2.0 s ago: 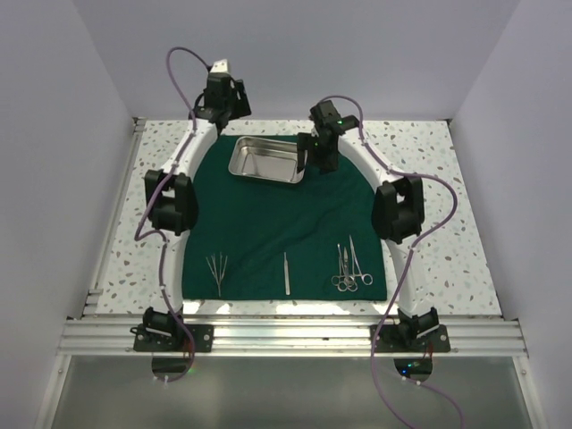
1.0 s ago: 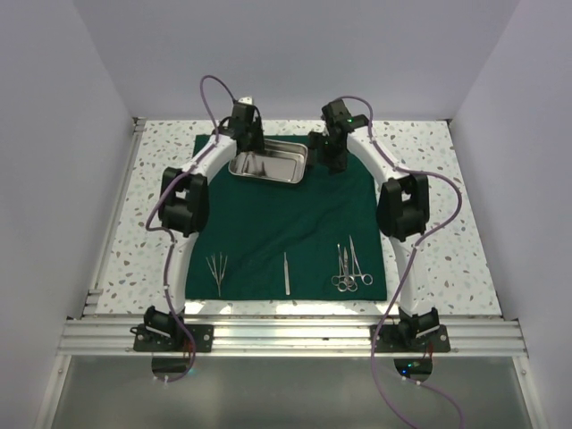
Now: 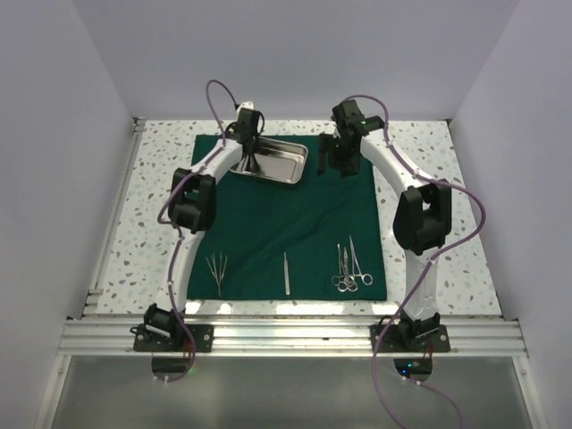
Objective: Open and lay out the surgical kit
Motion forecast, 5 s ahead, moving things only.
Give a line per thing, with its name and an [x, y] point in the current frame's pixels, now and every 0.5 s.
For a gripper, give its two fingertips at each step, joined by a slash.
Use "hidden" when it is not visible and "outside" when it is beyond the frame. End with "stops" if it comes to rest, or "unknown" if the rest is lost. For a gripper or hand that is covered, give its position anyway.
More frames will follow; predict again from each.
robot's left gripper: [251, 150]/[252, 150] [252, 149]/[252, 149] [252, 149]/[252, 149] [252, 131]/[252, 131] [243, 129]/[255, 128] [249, 152]/[262, 152] [253, 146]/[258, 146] [252, 146]/[255, 146] [257, 155]/[258, 155] stops

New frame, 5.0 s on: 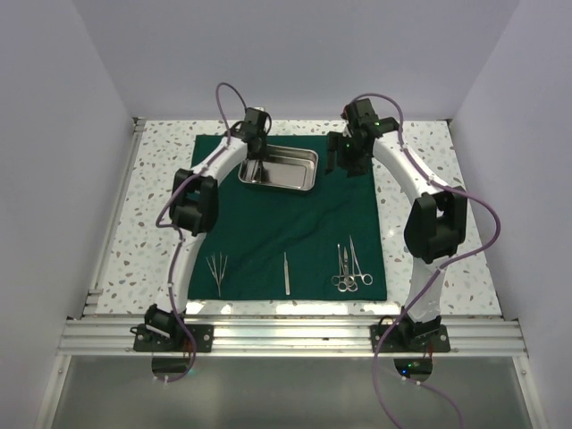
steel scalpel handle: [255, 167] [249, 157] [266, 204] [281, 248] [284, 271] stops
robot's left gripper: [260, 157]/[260, 157] [249, 139]/[249, 139] [261, 154]/[261, 154] [284, 233]/[284, 233] [281, 252]/[287, 251] [298, 174]/[318, 171] [280, 156]/[295, 156] [297, 157]/[311, 158] [302, 168]/[316, 171] [297, 170]/[308, 173] [297, 170]/[316, 175]
robot's right gripper: [326, 173]/[347, 175] [326, 167]/[348, 170] [334, 172]/[356, 174] [347, 192]/[370, 195] [346, 200]/[369, 202] [349, 201]/[373, 203] [357, 191]/[382, 193] [353, 197]/[379, 198] [359, 201]/[385, 201] stops

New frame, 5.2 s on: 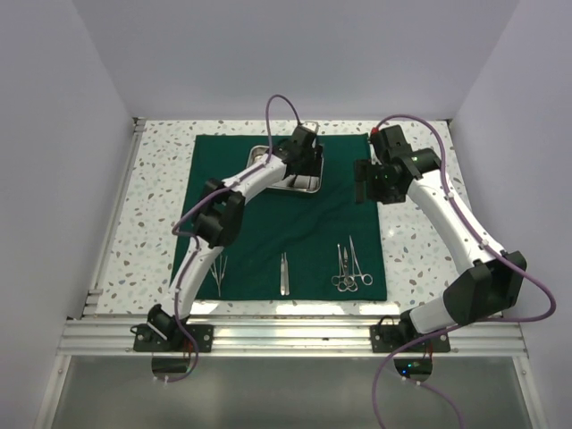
steel instrument tray: [284, 169] [293, 170] [297, 171] [281, 178] [275, 182] [276, 183] [276, 183] [276, 183] [274, 184] [271, 187] [270, 187]
slim steel scalpel handle: [309, 175] [319, 177] [323, 179] hidden hidden [300, 182] [300, 182] [300, 182] [298, 184] [287, 188] [287, 184]
robot's left gripper: [300, 170]/[318, 172] [312, 166]/[330, 167] [312, 170]/[328, 177] [300, 174]/[310, 179] [292, 179]/[299, 182] [290, 176]/[298, 177] [292, 176]/[296, 177] [295, 176]/[295, 176] [294, 174]/[294, 174] [288, 179]/[288, 179] [289, 166]/[289, 166]

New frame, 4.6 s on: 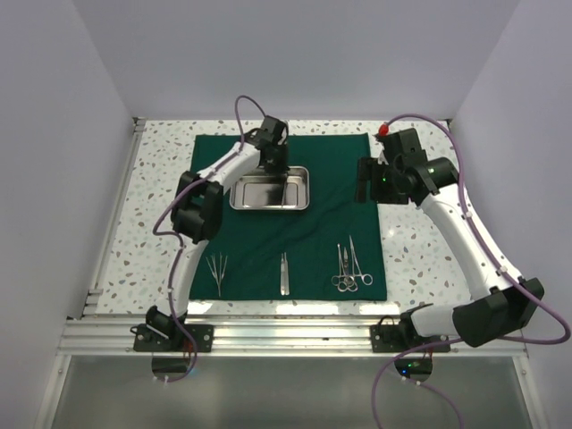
steel instrument tray: [270, 188] [270, 187] [270, 187] [270, 187] [270, 188] [272, 190] [270, 178] [266, 163] stops
slim steel scalpel handle: [284, 189] [287, 183] [284, 187] [280, 195] [277, 205] [281, 208] [280, 195] [276, 179] stops
robot's left gripper: [287, 176]/[287, 176] [289, 164]/[289, 164] [287, 147]/[287, 147] [282, 159]/[282, 159] [262, 172]/[281, 172] [274, 210]/[292, 211] [276, 195]/[292, 195] [267, 178]/[281, 177] [270, 166]/[283, 164] [267, 173]/[281, 172] [256, 172]/[271, 171]
robot's right gripper: [356, 199]/[382, 200] [356, 199]/[382, 200] [357, 200]/[384, 201] [351, 197]/[376, 198] [346, 195]/[370, 197] [344, 196]/[368, 197] [342, 195]/[366, 196] [340, 190]/[364, 192] [339, 182]/[364, 183] [343, 183]/[367, 184] [349, 197]/[373, 198]

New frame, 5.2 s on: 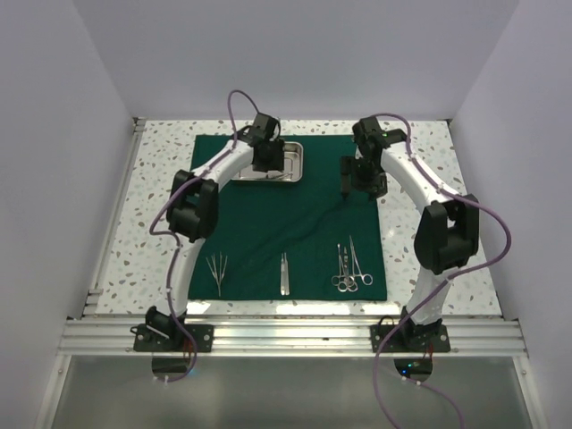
robot's left gripper: [268, 171]/[282, 171] [283, 163]/[293, 163] [282, 171]/[293, 176] [284, 171]/[293, 177] [287, 171]/[292, 175] [289, 161]/[289, 161] [272, 156]/[289, 167] [272, 167]/[287, 180] [280, 174]/[294, 187] [277, 144]/[292, 157] [275, 168]/[289, 180]
robot's right gripper: [345, 199]/[369, 199] [345, 204]/[369, 206] [351, 210]/[375, 212] [353, 212]/[377, 215] [352, 212]/[376, 214] [350, 214]/[374, 217] [347, 209]/[370, 211] [348, 212]/[372, 215] [354, 219]/[378, 222] stops

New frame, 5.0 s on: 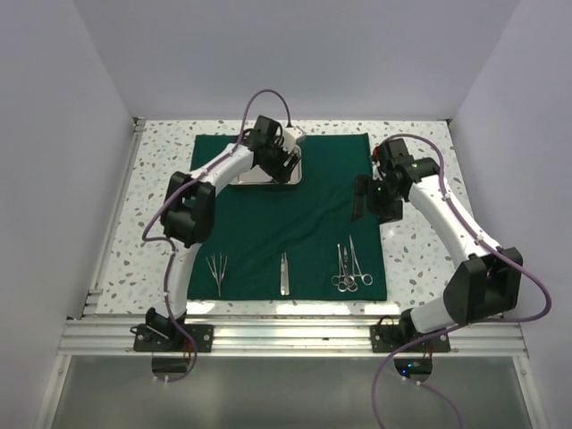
steel instrument tray: [264, 164] [266, 167] [272, 172] [269, 169] [265, 169] [265, 169] [265, 169] [265, 169] [262, 171] [272, 129] [269, 134]
slim steel scalpel handle: [273, 181] [275, 184] [281, 189] [281, 187] [277, 187] [273, 187] [273, 187] [273, 187] [270, 189] [279, 154] hidden
robot's left gripper: [275, 168]/[289, 180] [277, 170]/[291, 182] [290, 177]/[299, 191] [294, 174]/[296, 176] [285, 169]/[286, 169] [252, 160]/[271, 166] [224, 148]/[244, 149] [222, 171]/[231, 171] [229, 170]/[229, 170] [231, 123]/[231, 123] [231, 121]/[232, 121]
robot's right gripper: [353, 219]/[377, 222] [353, 219]/[377, 222] [351, 220]/[375, 223] [351, 225]/[375, 228] [350, 224]/[374, 227] [344, 194]/[367, 198] [347, 188]/[371, 191] [347, 190]/[371, 193] [348, 189]/[372, 193] [294, 144]/[315, 145] [271, 145]/[290, 147]

